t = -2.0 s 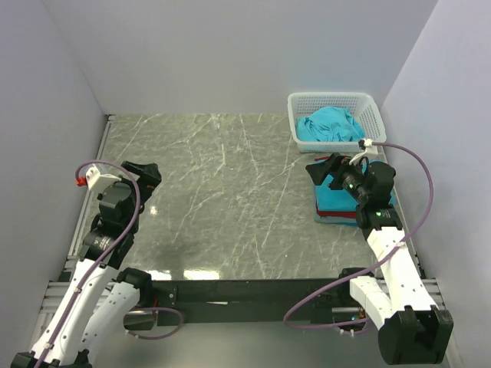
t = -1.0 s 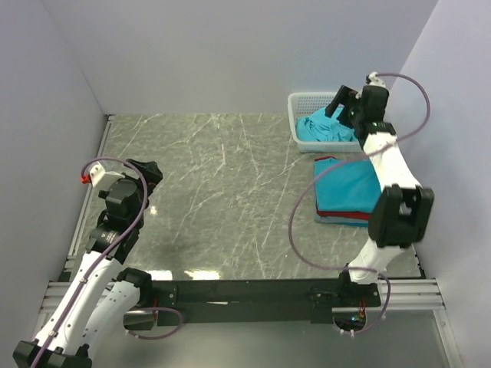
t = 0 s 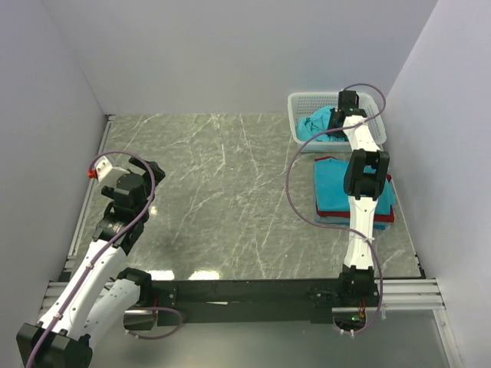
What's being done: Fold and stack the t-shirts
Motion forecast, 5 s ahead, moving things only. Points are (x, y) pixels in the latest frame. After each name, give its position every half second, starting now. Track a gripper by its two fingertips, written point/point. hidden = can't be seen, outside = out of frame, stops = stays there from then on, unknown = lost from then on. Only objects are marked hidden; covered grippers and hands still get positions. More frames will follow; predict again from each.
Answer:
turquoise t-shirt: (328, 127) (330, 103) (331, 80) (306, 101) (263, 148) (233, 181) (233, 181) (233, 181) (231, 182) (227, 183) (224, 183)
robot's left gripper: (135, 182)/(154, 163) (138, 181)/(156, 162) (138, 179)/(157, 160) (140, 178)/(159, 160) (142, 190)/(158, 170) (164, 220)/(181, 202) (183, 226)/(191, 218) (197, 219)/(197, 219) (173, 205)/(173, 205) (166, 208)/(166, 208) (164, 205)/(164, 205)
robot's right gripper: (328, 136)/(333, 136) (335, 122)/(336, 122) (343, 66)/(345, 66) (310, 59)/(312, 59) (236, 113)/(240, 112) (268, 174)/(292, 174) (278, 179)/(301, 180) (281, 178)/(303, 180) (273, 184)/(292, 184) (268, 184)/(283, 184) (271, 189)/(271, 189)

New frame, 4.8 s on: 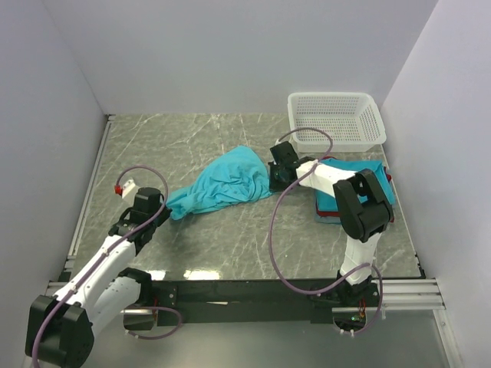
turquoise t-shirt: (227, 183) (217, 182) (219, 160) (192, 213) (194, 210) (195, 206) (193, 204) (193, 204) (196, 205) (202, 207) (200, 202)
robot's left gripper: (165, 208)/(165, 208) (149, 174)/(149, 174) (85, 143)/(85, 143) outside (120, 97)/(121, 96) (137, 148)/(158, 134) (121, 176)/(137, 155) (133, 194)/(148, 174) (143, 181)/(159, 164) (148, 171)/(164, 156) (150, 167)/(166, 152)
robot's right gripper: (271, 190)/(272, 190) (283, 151)/(283, 151) (335, 114)/(335, 114) (382, 135)/(382, 135) (302, 118)/(302, 118) (270, 149)/(290, 150) (244, 158)/(264, 154) (237, 183)/(257, 180) (252, 187)/(272, 186) (269, 197)/(290, 198) (257, 172)/(278, 172)

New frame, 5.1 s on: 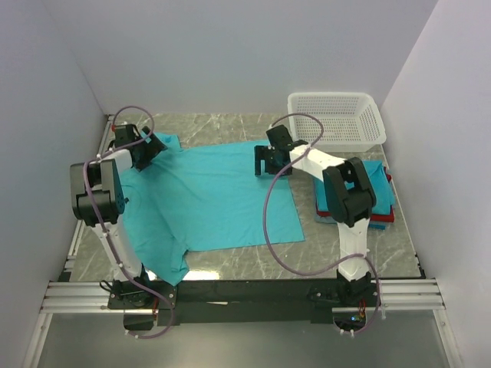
turquoise t-shirt: (199, 201) (201, 187) (202, 181) stops
robot's left gripper: (151, 163)/(167, 148) (158, 149)/(174, 137) (155, 137)/(172, 125) (144, 167)/(162, 149) (156, 231)/(170, 210) (146, 224)/(159, 202) (135, 214)/(149, 191) (155, 249)/(169, 225) (152, 254)/(161, 236) (153, 242)/(153, 242) (148, 237)/(148, 237)
robot's right gripper: (257, 175)/(277, 175) (260, 165)/(281, 166) (260, 154)/(280, 153) (251, 147)/(273, 144) (253, 207)/(274, 205) (259, 207)/(280, 207) (262, 205)/(284, 205) (266, 194)/(289, 195) (273, 192)/(294, 194) (274, 195)/(296, 197) (283, 217)/(305, 220)

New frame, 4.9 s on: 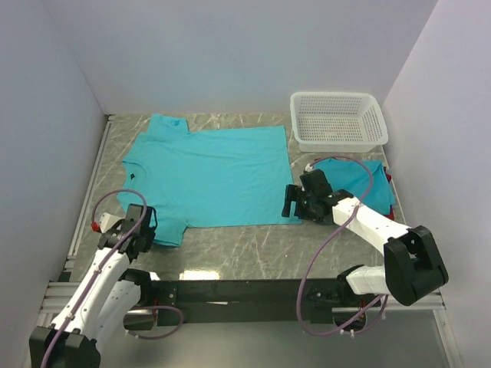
turquoise t-shirt: (203, 180) (203, 180) (203, 180) (203, 184) (203, 180) (205, 171) (206, 167) stops
robot's left gripper: (149, 237)/(149, 237) (147, 234)/(147, 234) (145, 232)/(145, 232) (142, 232)/(142, 232) (144, 218)/(144, 218) (148, 187)/(148, 187) (150, 168)/(150, 168) (150, 155)/(160, 143) (159, 185)/(173, 168) (167, 185)/(173, 176) (169, 174)/(169, 174)
robot's right gripper: (283, 214)/(305, 217) (285, 221)/(302, 224) (293, 221)/(293, 221) (293, 233)/(293, 233) (288, 209)/(288, 209) (291, 191)/(291, 191) (290, 178)/(290, 178) (282, 164)/(303, 168) (269, 183)/(290, 183) (271, 187)/(292, 187) (272, 187)/(293, 187)

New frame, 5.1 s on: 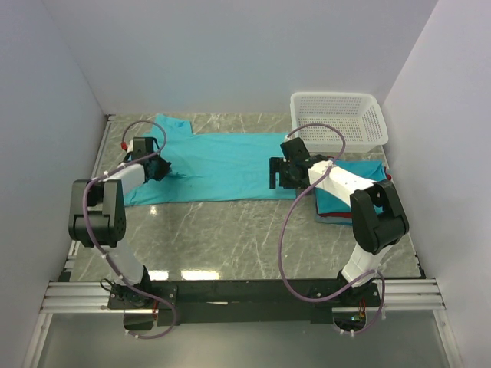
turquoise t-shirt: (206, 166) (206, 166) (206, 166) (206, 166) (205, 173) (204, 191) (202, 198) stops
robot's left gripper: (170, 170)/(170, 170) (175, 163)/(176, 162) (170, 157)/(183, 145) (153, 176)/(168, 160) (151, 197)/(164, 179) (145, 228)/(156, 206) (119, 188)/(130, 164) (128, 128)/(144, 110) (156, 134)/(177, 124) (153, 139)/(170, 133) (158, 142)/(165, 140)
robot's right gripper: (272, 187)/(293, 187) (273, 188)/(295, 188) (275, 190)/(297, 189) (268, 180)/(290, 180) (266, 188)/(287, 189) (271, 217)/(293, 217) (280, 176)/(305, 180) (284, 154)/(309, 160) (284, 163)/(309, 168) (285, 173)/(309, 177) (286, 174)/(309, 178)

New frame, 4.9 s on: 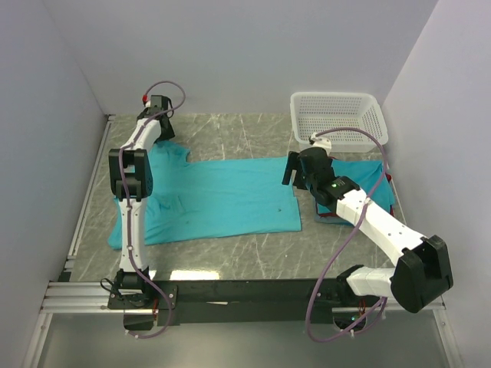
turquoise t-shirt: (202, 198) (202, 198) (202, 199) (202, 199) (202, 199) (202, 199) (202, 199) (204, 202) (206, 208) (206, 210) (204, 212)
robot's left gripper: (157, 143)/(167, 139) (160, 142)/(160, 142) (159, 146)/(159, 146) (162, 146)/(162, 146) (162, 147)/(162, 147) (161, 152)/(161, 152) (158, 153)/(158, 153) (152, 170)/(152, 170) (148, 185)/(148, 185) (141, 191)/(141, 191) (139, 214)/(144, 207)
robot's right gripper: (286, 174)/(309, 178) (283, 174)/(305, 177) (262, 148)/(282, 152) (266, 156)/(285, 159) (267, 157)/(282, 160) (273, 160)/(275, 161) (274, 161)/(274, 161) (273, 161)/(273, 161) (276, 170)/(276, 170) (280, 170)/(280, 170) (280, 188)/(294, 189)

